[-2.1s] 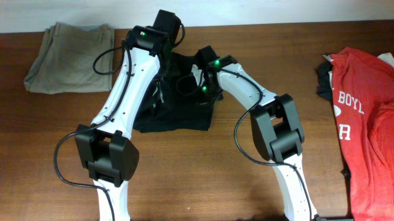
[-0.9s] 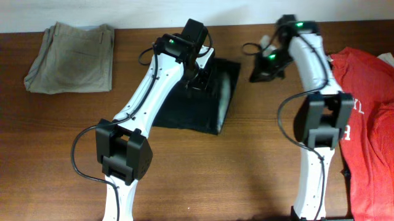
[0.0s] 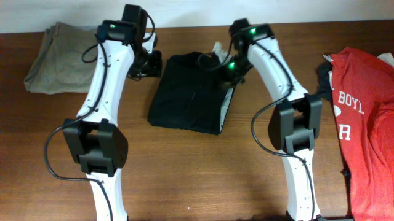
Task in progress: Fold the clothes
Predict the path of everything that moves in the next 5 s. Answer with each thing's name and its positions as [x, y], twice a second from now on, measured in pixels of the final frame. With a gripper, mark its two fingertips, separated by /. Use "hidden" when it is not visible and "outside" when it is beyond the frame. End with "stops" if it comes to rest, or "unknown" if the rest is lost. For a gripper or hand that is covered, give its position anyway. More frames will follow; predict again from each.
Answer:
black shorts: [195, 93] [195, 93] [194, 94] [193, 94] [193, 94] [193, 94] [206, 88] [209, 87] stops
robot's left gripper: [148, 74]/[160, 74] [167, 99]/[167, 99] [157, 115]/[157, 115] [151, 85]/[151, 85] [191, 106]/[191, 106] [201, 124]/[201, 124] [187, 130]/[187, 130] [197, 99]/[197, 99] [220, 123]/[220, 123] [217, 134]/[217, 134] [210, 118]/[210, 118]
robot's right gripper: [211, 91]/[211, 91] [209, 114]/[209, 114] [220, 111]/[220, 111] [233, 72]/[237, 73] [225, 69]/[225, 69] [219, 87]/[219, 87] [237, 81]/[237, 81] [246, 60]/[248, 61] [229, 89]/[229, 89] [229, 88]/[229, 88] [258, 64]/[267, 66]

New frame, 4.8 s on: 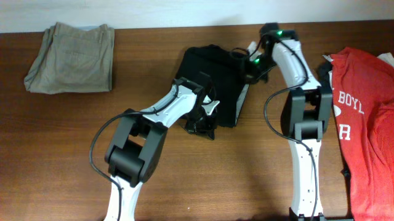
black shorts: [210, 85] [210, 85] [210, 85] [210, 85] [211, 86] [207, 85] [182, 74] [148, 55] [132, 46] [116, 45] [111, 45]
robot's left gripper: [214, 137]/[214, 137] [174, 84]/[203, 90] [160, 72]/[185, 76] [170, 80]/[192, 84] [179, 83]/[196, 86] [184, 89]/[186, 89] [149, 64]/[150, 64] [121, 47]/[121, 47] [98, 38]/[98, 38] [88, 35]/[89, 35] [84, 33]/[85, 33]
robot's right gripper: [241, 81]/[241, 81] [251, 52]/[278, 57] [321, 17]/[366, 25] [386, 20]/outside stops

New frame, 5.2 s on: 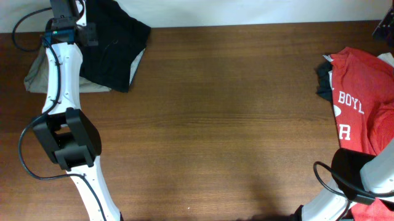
black shorts: [110, 45] [105, 43] [100, 45] [95, 55] [95, 55] [95, 55] [95, 55] [95, 55] [94, 53] [94, 49] [89, 48]
robot's left gripper: [83, 33]/[83, 33] [78, 29]/[79, 29] [65, 26]/[67, 26] [45, 23]/[49, 22] [41, 42]/[64, 37] [48, 72]/[65, 65] [52, 72]/[69, 65] [59, 71]/[68, 68] [60, 64]/[60, 64] [66, 35]/[66, 35] [54, 28]/[54, 28]

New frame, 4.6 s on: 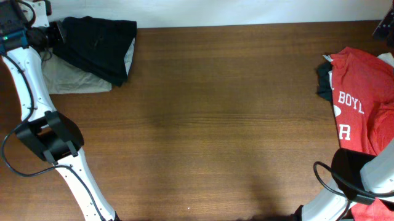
black shorts: [95, 48] [88, 48] [83, 51] [79, 54] [74, 57] stops
folded khaki shorts: [73, 60] [72, 61] [69, 62] [65, 63] [62, 64] stops
robot's left gripper: [65, 31]/[65, 31] [51, 29]/[51, 29] [39, 34]/[39, 34] [39, 53]/[39, 53] [16, 69]/[37, 59] [29, 38]/[29, 38] [56, 51]/[57, 50] [44, 41]/[51, 37] [42, 22]/[64, 8] [56, 47]/[75, 29] [55, 48]/[75, 29]
robot's right gripper: [388, 21]/outside [388, 21]/outside [388, 21]/outside [388, 20]/outside [388, 20]/outside [388, 20]/outside [388, 20]/outside [388, 20]/outside [388, 20]/outside [388, 20]/outside outside

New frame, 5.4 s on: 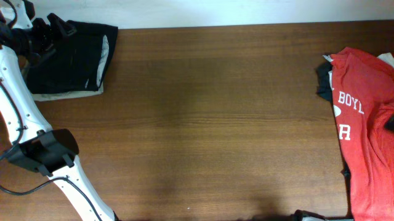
robot's left gripper: [55, 48]/[75, 29] [55, 48]/[75, 29] [55, 48]/[75, 29] [55, 48]/[75, 29] [55, 48]/[75, 29] [55, 48]/[75, 29] [55, 48]/[75, 29] [59, 46]/[79, 28] [81, 15]/[118, 11] [115, 84]/[151, 82] [95, 145]/[134, 149]
robot's right gripper: outside [350, 181]/outside [319, 154]/[361, 160] [288, 133]/[321, 134] [285, 128]/[317, 129] [282, 132]/[313, 134] stops

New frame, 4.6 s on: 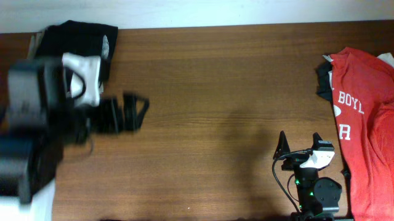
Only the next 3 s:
robot's left gripper: [111, 102]/[147, 101] [97, 140]/[136, 145] [110, 128]/[145, 135] [93, 137]/[128, 135] [94, 142]/[128, 139] stops

